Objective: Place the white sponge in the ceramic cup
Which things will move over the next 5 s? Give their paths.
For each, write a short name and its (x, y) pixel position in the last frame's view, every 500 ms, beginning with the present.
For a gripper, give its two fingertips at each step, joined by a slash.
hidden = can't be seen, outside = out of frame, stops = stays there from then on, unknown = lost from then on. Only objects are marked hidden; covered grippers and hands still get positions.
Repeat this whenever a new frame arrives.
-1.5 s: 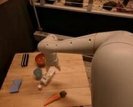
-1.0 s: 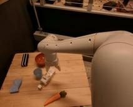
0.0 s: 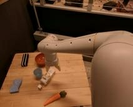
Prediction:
robot's right gripper: (47, 70)/(60, 69) (47, 70)/(60, 69) (47, 70)/(60, 69) (43, 68)/(55, 64) (36, 71)/(46, 63) (32, 74)/(37, 63) (28, 78)/(28, 67) (27, 79)/(25, 68) (24, 77)/(19, 66) (21, 79)/(10, 71) (23, 76)/(9, 73)

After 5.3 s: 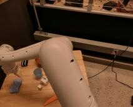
blue-grey sponge: (16, 86) (16, 86) (16, 86) (16, 86) (16, 86) (16, 86) (16, 86) (16, 86) (16, 86) (16, 86) (18, 83)
robot's right gripper: (21, 76)/(7, 74) (19, 78)/(5, 77) (20, 80)/(6, 81) (21, 82)/(7, 83) (21, 84)/(8, 85) (20, 85)/(7, 86) (20, 86)/(7, 87) (21, 85)/(8, 86) (20, 86)/(10, 86) (18, 86)/(12, 86) (20, 83)/(14, 83)

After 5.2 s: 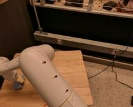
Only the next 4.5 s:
blue-grey sponge: (19, 82) (20, 79) (22, 77) (26, 75) (31, 73) (35, 72) (36, 72) (36, 72) stops
robot's right gripper: (20, 82)/(14, 81) (21, 79)/(15, 78) (24, 76)/(18, 75) (28, 73)/(22, 72) (32, 72)/(27, 70) (36, 73)/(31, 70) (37, 72)/(32, 70) (38, 72)/(32, 68) (40, 74)/(31, 68) (41, 73)/(31, 68)

